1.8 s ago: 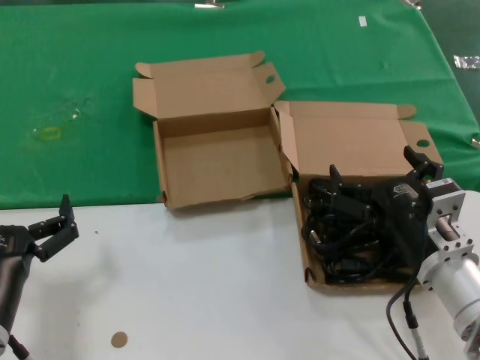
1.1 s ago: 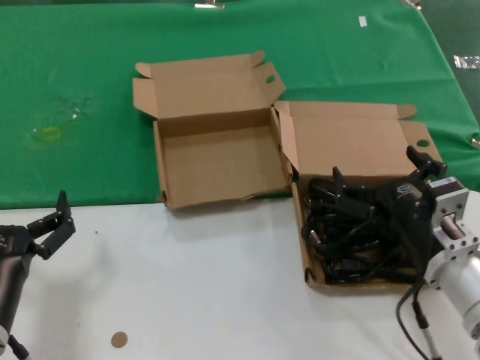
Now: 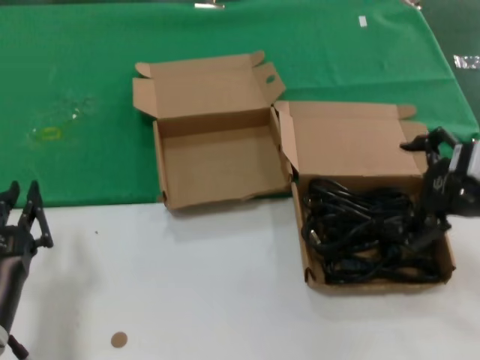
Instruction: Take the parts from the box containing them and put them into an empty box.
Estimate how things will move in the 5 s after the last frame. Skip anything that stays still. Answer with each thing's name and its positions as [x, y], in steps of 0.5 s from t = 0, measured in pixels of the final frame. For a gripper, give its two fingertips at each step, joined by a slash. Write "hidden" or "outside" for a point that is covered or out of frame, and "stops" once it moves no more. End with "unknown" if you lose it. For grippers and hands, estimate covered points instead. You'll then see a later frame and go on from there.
bundled black power cord: [351, 232] [351, 232] [351, 232] [354, 226] [357, 226] [308, 193] [258, 161] [210, 139] [201, 146] [208, 143] [211, 151]
robot's right gripper: [382, 222]/[405, 149] [380, 252]/[379, 180] [375, 249]/[371, 189] [372, 243]/[369, 200] [367, 225]/[366, 209] [356, 187]/[356, 175] [290, 153]/[291, 142] [226, 140]/[227, 129] [215, 147]/[216, 136] [221, 143]/[222, 133] [227, 143]/[229, 126]

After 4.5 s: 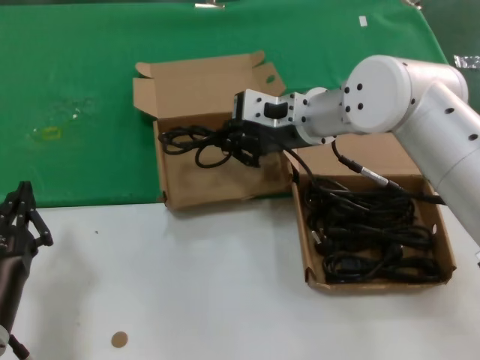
bundled black power cord: [208, 143] [211, 151] [213, 157] stops
robot's left gripper: [26, 186]/[32, 186] [26, 186]/[32, 186] [25, 186]/[32, 186] [22, 187]/[36, 186] [10, 190]/[46, 187] outside/[61, 192] outside/[67, 195] stops
robot's right gripper: [221, 143]/[222, 133] [227, 143]/[229, 126] [228, 148]/[231, 110] [213, 162]/[225, 105] [204, 167]/[235, 103] [220, 162]/[268, 107] [260, 159]/[321, 119] [318, 166]/[388, 143] [335, 169]/[406, 151] stops

